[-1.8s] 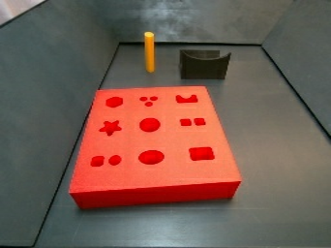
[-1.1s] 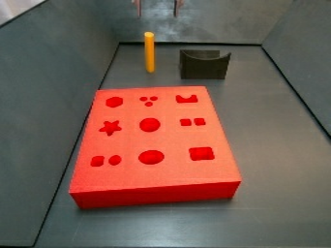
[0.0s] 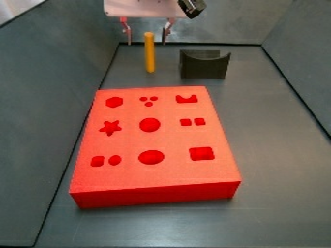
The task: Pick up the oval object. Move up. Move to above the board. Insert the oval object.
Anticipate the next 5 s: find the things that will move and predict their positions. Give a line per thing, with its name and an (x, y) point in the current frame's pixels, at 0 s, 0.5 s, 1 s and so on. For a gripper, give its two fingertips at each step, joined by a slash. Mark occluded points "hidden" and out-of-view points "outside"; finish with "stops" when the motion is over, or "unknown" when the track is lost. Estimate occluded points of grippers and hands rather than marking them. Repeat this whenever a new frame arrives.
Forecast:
yellow oval peg: (149, 52) (147, 53) (145, 54) (145, 54) (146, 47) (146, 31) (148, 15) (151, 0) hidden hidden hidden
gripper: (163, 44)/(133, 44) (154, 46)/(137, 46) (152, 48)/(138, 48) (153, 46)/(140, 47) (155, 42)/(141, 43) (154, 24)/(140, 25) (157, 1)/(141, 2) outside outside outside outside

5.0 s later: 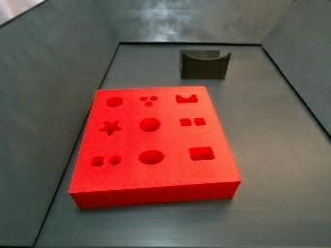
yellow oval peg: hidden hidden (159, 13) (162, 43) (164, 70) (163, 90) (158, 94) (154, 98) (153, 99) (150, 103) (154, 111)
gripper: outside outside outside (185, 40)/(156, 38) (177, 65)/(150, 64) (177, 81)/(152, 81) (171, 88)/(147, 86) (169, 90)/(145, 89) (168, 92)/(144, 90) (165, 94)/(141, 93) (164, 108)/(141, 106)

